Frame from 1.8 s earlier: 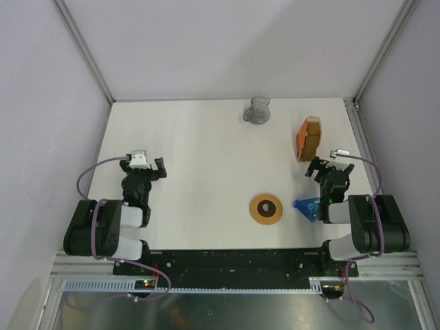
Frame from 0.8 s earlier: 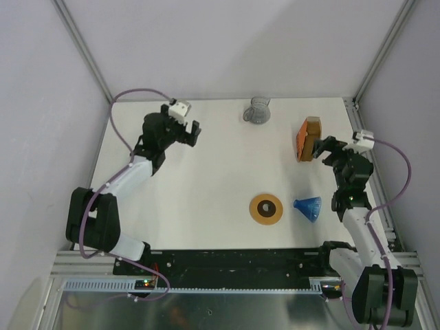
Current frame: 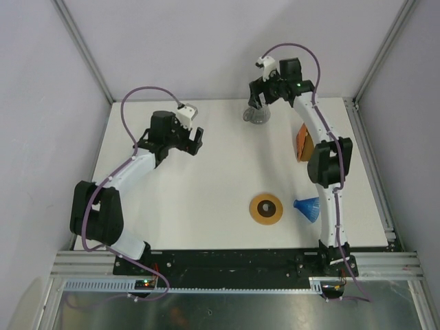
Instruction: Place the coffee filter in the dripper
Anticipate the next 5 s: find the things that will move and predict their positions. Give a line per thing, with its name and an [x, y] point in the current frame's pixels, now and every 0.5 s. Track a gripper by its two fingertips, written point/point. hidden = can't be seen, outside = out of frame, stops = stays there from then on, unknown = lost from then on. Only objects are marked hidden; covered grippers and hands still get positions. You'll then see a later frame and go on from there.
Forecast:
glass carafe: [258, 111] [259, 114] [260, 117] [257, 125] [240, 145] [227, 158] [216, 167] stops
robot's left gripper: [182, 133]/[201, 143] [181, 135]/[200, 146] [180, 137]/[199, 148] [179, 137]/[198, 147] [175, 135]/[194, 146] [173, 135]/[193, 146] stops
robot's right gripper: [249, 104]/[264, 94] [245, 116]/[258, 106] [248, 121]/[255, 114] [249, 130]/[253, 126] [232, 151]/[235, 148] [213, 167]/[218, 163] [205, 173]/[211, 167] [233, 138]/[241, 134] [317, 136]/[321, 138] [308, 144]/[312, 145] [301, 149]/[304, 149]

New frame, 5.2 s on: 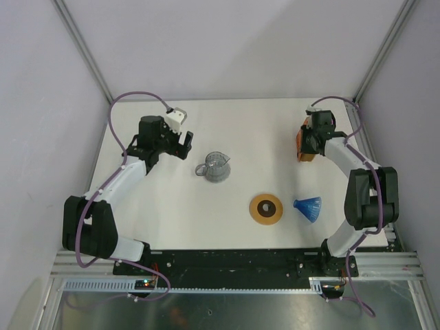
brown paper coffee filter: hidden hidden hidden hidden hidden hidden hidden [304, 143] [302, 142] [294, 138] [285, 138]
robot's right gripper: [301, 149]/[305, 150] [301, 147]/[304, 148] [302, 147]/[304, 147] [301, 149]/[303, 149] [302, 150]/[303, 150] [302, 147]/[303, 147] [302, 148]/[302, 148] [306, 144]/[306, 144] [302, 144]/[302, 144] [292, 140]/[292, 140] [284, 143]/[284, 143]

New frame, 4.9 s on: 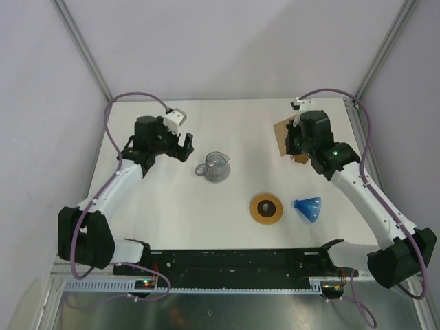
brown paper coffee filter: [287, 135] [277, 157] [282, 151] [307, 139] [317, 138] [316, 138] [315, 136] [315, 135] [315, 136] [311, 139] [308, 140]
robot's right gripper: [286, 141]/[286, 141] [274, 158]/[274, 158] [282, 155]/[282, 155] [309, 143]/[309, 143] [317, 137]/[317, 137] [316, 138]/[316, 138] [318, 135]/[318, 135] [316, 133]/[316, 133] [317, 134]/[317, 134] [311, 137]/[311, 137] [301, 142]/[301, 142]

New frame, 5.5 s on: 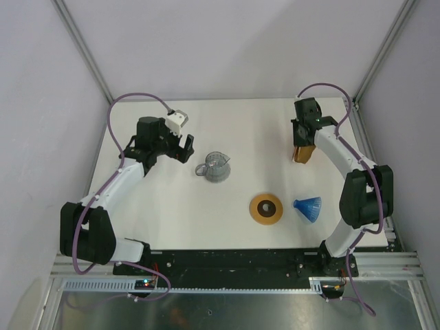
wooden ring dripper holder: [266, 209] [266, 209] [266, 209] [266, 209] [266, 209] [266, 209] [266, 209] [265, 208] [268, 200] [269, 194] [274, 191]
robot's left gripper: [174, 139]/[193, 150] [174, 139]/[193, 150] [174, 139]/[193, 150] [174, 139]/[193, 150] [174, 139]/[193, 150] [175, 140]/[193, 151] [175, 142]/[193, 154] [175, 142]/[193, 154] [181, 147]/[196, 162] [190, 159]/[199, 173] [198, 162]/[203, 172]
robot's right gripper: [301, 144]/[301, 144] [298, 151]/[298, 151] [292, 152]/[299, 151] [287, 154]/[300, 153] [276, 184]/[288, 180] [265, 208]/[274, 205] [266, 207]/[273, 205] [271, 205]/[271, 205] [274, 197]/[274, 197] [275, 191]/[275, 191] [278, 189]/[278, 189]

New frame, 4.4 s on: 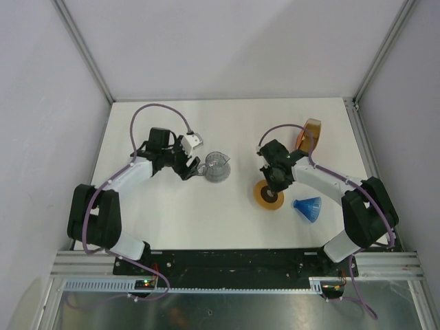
glass carafe: [216, 167] [218, 168] [220, 170] [229, 182] [233, 187] stops
wooden ring dripper holder: [269, 195] [274, 191] [279, 188] [281, 181] [278, 176] [258, 169] [241, 176] [236, 178] [233, 179] stops
robot's left gripper: [189, 158]/[198, 172] [197, 160]/[203, 172] [206, 170]/[206, 170] [216, 181]/[216, 181] [219, 177]/[219, 192] [208, 159]/[213, 180] [178, 147]/[191, 164] [175, 146]/[189, 163] [170, 145]/[185, 162] [162, 144]/[177, 159] [162, 144]/[178, 159]
robot's right gripper: [274, 192]/[274, 192] [278, 190]/[278, 190] [285, 185]/[285, 185] [289, 181]/[289, 181] [284, 174]/[284, 174] [265, 163]/[265, 163] [245, 170]/[245, 170] [240, 172]/[240, 172] [236, 172]/[236, 172] [235, 174]/[235, 174] [235, 176]/[237, 174]

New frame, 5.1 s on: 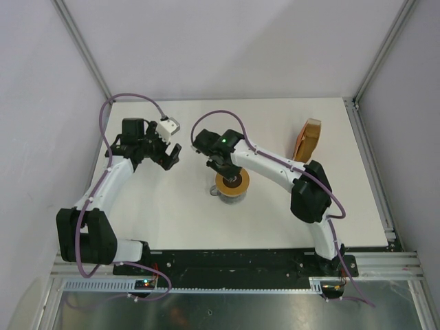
blue cone dripper: hidden [309, 208] [309, 208] [309, 208] [304, 206] [292, 198] hidden [251, 148] [233, 161] [231, 167] [231, 168]
robot's right gripper: [234, 177]/[238, 172] [239, 169]/[256, 155] [321, 169]/[345, 182] [312, 193]/[325, 208] [303, 199]/[304, 200] [287, 196]/[287, 196] [281, 171]/[281, 171] [257, 160]/[257, 160] [236, 172]/[236, 172] [238, 181]/[238, 181] [238, 181]/[238, 181]

